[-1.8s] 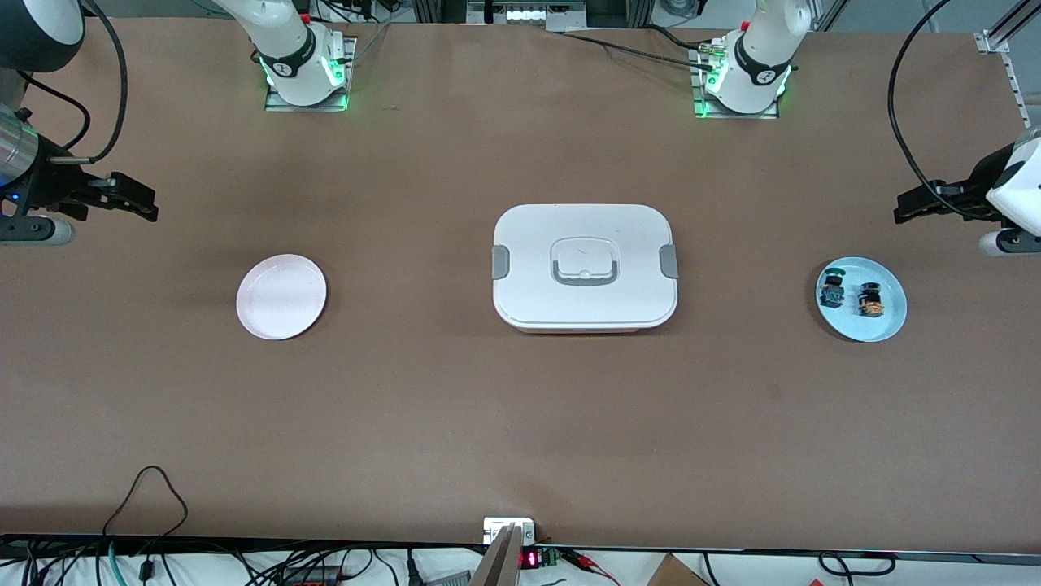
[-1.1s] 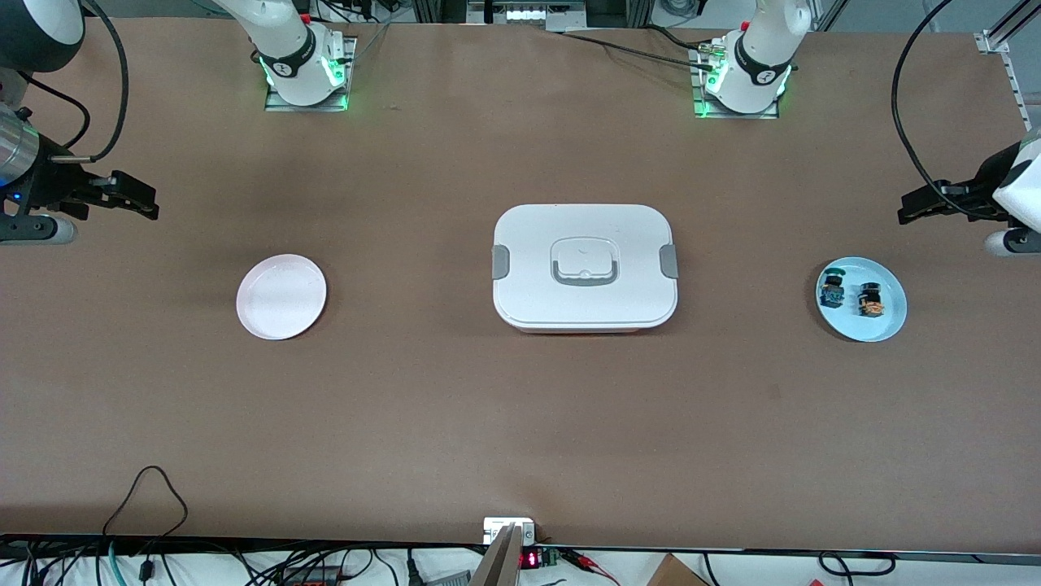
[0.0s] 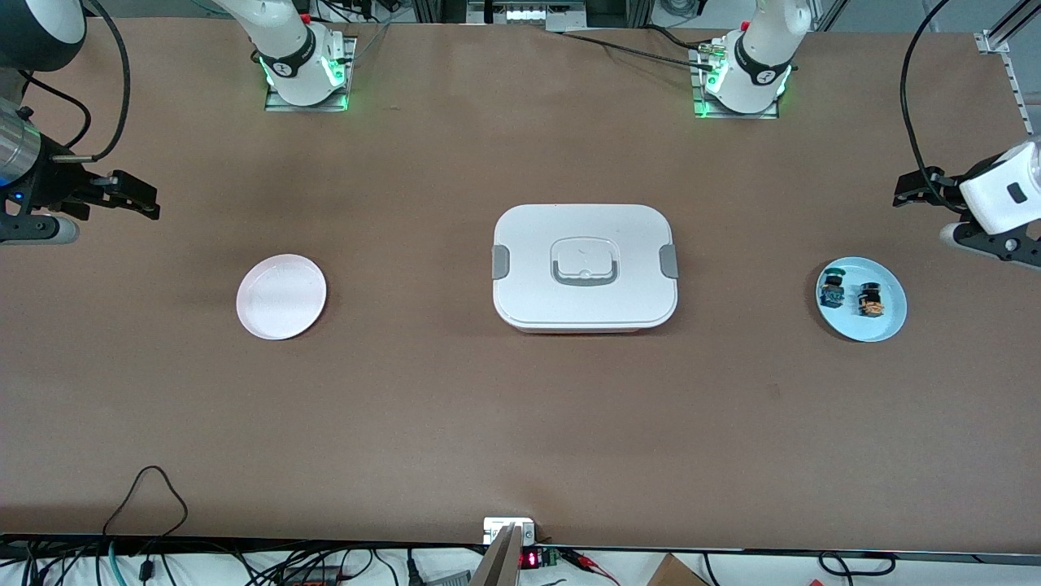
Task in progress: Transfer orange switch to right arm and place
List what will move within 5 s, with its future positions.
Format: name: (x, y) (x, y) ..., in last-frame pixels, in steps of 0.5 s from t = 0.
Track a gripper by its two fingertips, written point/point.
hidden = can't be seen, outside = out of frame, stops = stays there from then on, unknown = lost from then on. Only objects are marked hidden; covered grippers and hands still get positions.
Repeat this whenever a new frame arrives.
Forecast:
orange and black switch: (872, 300) (872, 300) (872, 300) (872, 300) (872, 300) (872, 300) (872, 300) (871, 300) (871, 306) (866, 302) (818, 268)
robot's left gripper: (897, 201)/(958, 218) (911, 211)/(959, 242) (905, 228)/(937, 270) (898, 245)/(909, 292) (894, 266)/(893, 309) (885, 277)/(882, 318) (875, 280)/(874, 320) (874, 282)/(872, 321) (872, 294)/(867, 322) (878, 291)/(870, 322) (838, 258)/(828, 292)
robot's right gripper: (90, 214)/(154, 214) (91, 214)/(155, 214) (91, 217)/(155, 216) (91, 213)/(156, 212) (97, 204)/(160, 203) (96, 198)/(160, 197) (95, 198)/(158, 197) (90, 198)/(154, 197) (70, 188)/(138, 188) stops

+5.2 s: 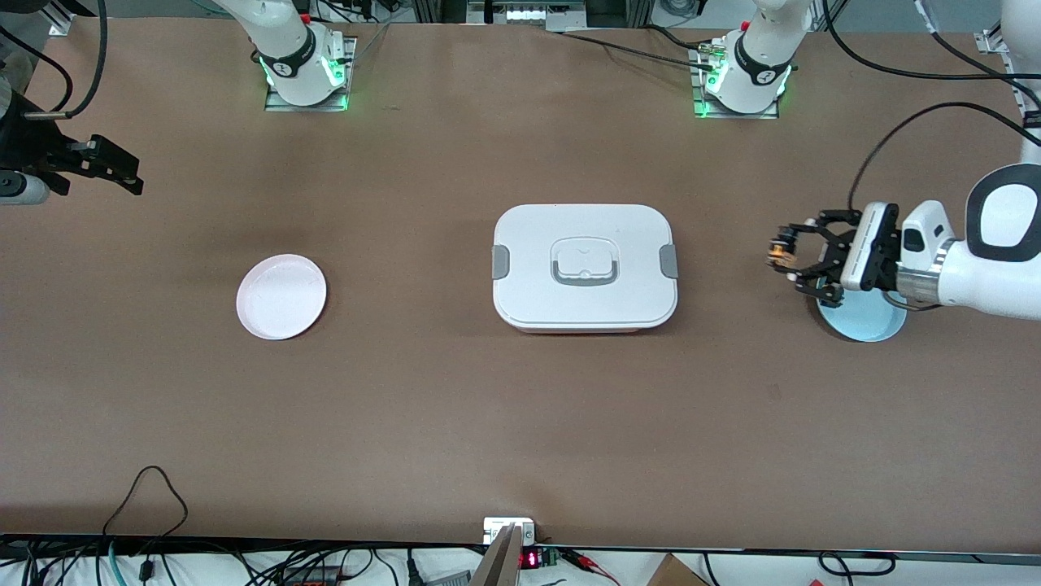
orange and black switch: (782, 247) (697, 214) (620, 211) (552, 205) (495, 197) (483, 196) (488, 202) (494, 206) (501, 208) (506, 208) (511, 208)
robot's left gripper: (790, 231)/(777, 267) (701, 192)/(685, 233) (637, 188)/(624, 235) (553, 179)/(545, 227) (494, 173)/(489, 223) (485, 174)/(481, 223) (489, 179)/(484, 226) (499, 186)/(495, 232) (505, 188)/(501, 234) (508, 187)/(503, 233) (515, 186)/(510, 232)
robot's right gripper: (70, 189)/(137, 189) (71, 190)/(138, 190) (81, 196)/(147, 196) (107, 198)/(166, 193) (171, 196)/(214, 180) (258, 196)/(277, 172) (339, 201)/(335, 186) (403, 214)/(394, 207) (447, 213)/(438, 203) (472, 213)/(462, 203) (500, 218)/(492, 204)

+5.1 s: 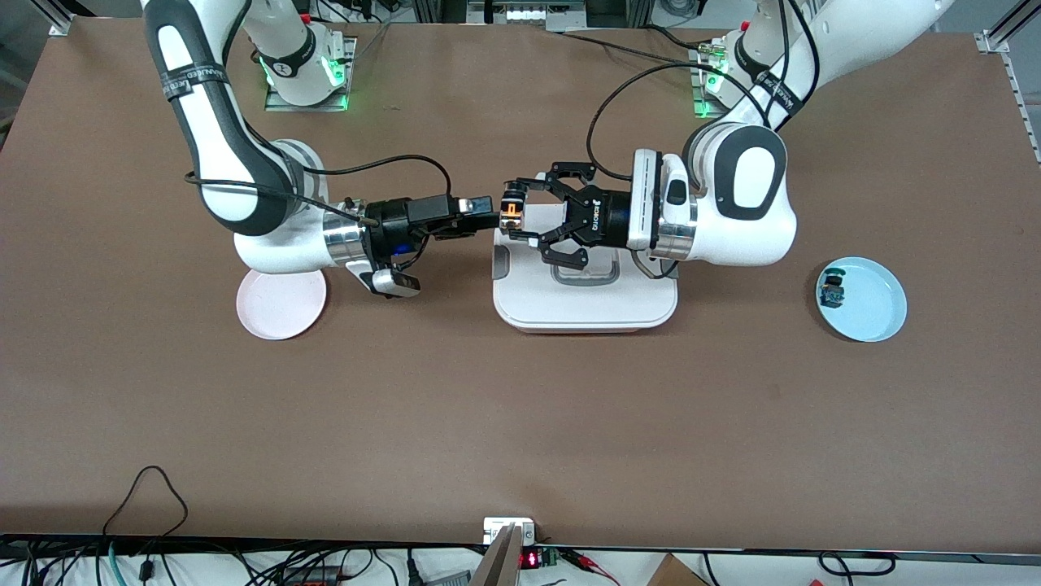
orange and black switch: (512, 208) (512, 208) (512, 208) (512, 208) (512, 208) (512, 208) (506, 211) (468, 235) (422, 252) (360, 251) (293, 251)
robot's left gripper: (515, 186)/(509, 232) (515, 185)/(509, 231) (515, 186)/(509, 231) (515, 186)/(510, 231) (515, 186)/(510, 232) (521, 179)/(513, 235) (593, 185)/(583, 247) (740, 217)/(733, 270) (894, 257)/(890, 306) outside outside
robot's right gripper: (503, 218)/(495, 204) (513, 216)/(506, 202) (514, 222)/(507, 207) (520, 221)/(515, 207) (528, 217)/(526, 209) (528, 217)/(526, 209) (526, 220)/(524, 212) (498, 241)/(495, 233) (434, 270)/(431, 262) (362, 259)/(365, 251) (296, 259)/(307, 247)

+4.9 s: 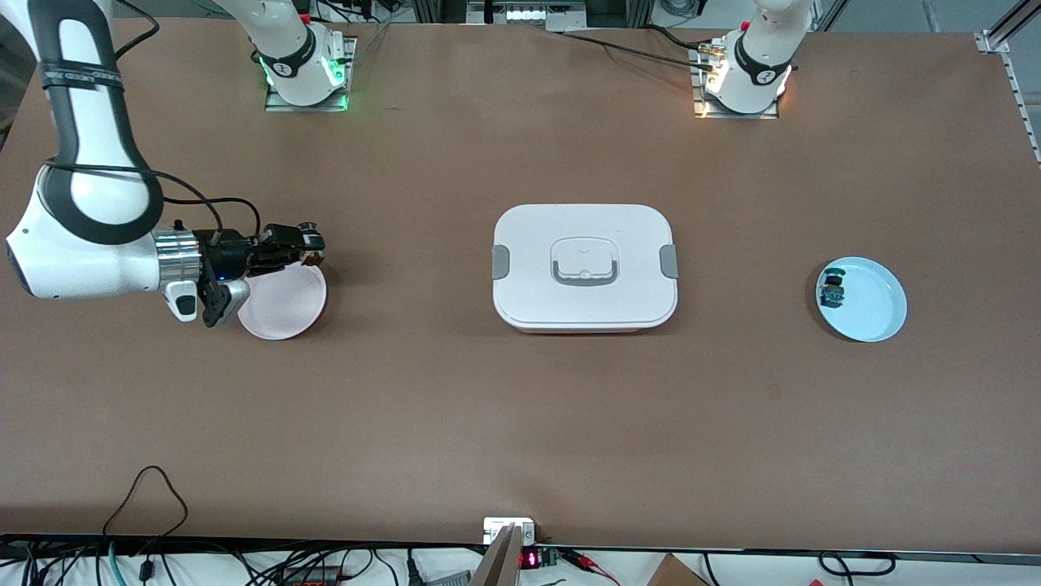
orange and black switch: (311, 244) (261, 270) (255, 293) hidden hidden hidden hidden (280, 295) stops
robot's left gripper: outside outside (1006, 118)/outside (929, 183)/(996, 206) (899, 209)/(962, 229) (882, 211)/(943, 230) (867, 210)/(928, 225) (874, 207)/(936, 220) (883, 200)/(948, 214) (901, 210)/(967, 216) (929, 226)/(998, 231)
robot's right gripper: (313, 253)/(322, 244) (256, 286)/(268, 271) (255, 310)/(262, 291) (270, 306)/(276, 288) (274, 305)/(278, 287) (279, 306)/(283, 289) (266, 316)/(276, 277) (225, 316)/(248, 272) (188, 294)/(232, 257) (174, 248)/(228, 233) (105, 229)/(167, 225)

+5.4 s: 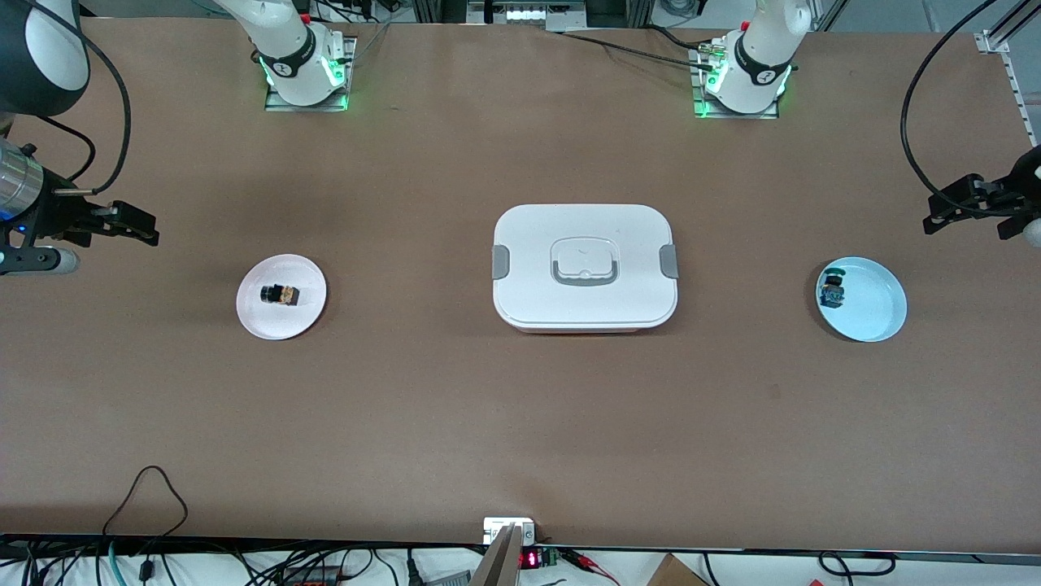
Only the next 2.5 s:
robot's right gripper: (91, 240)/(153, 239) (83, 233)/(146, 233) (75, 232)/(139, 233) (65, 219)/(130, 220) stops

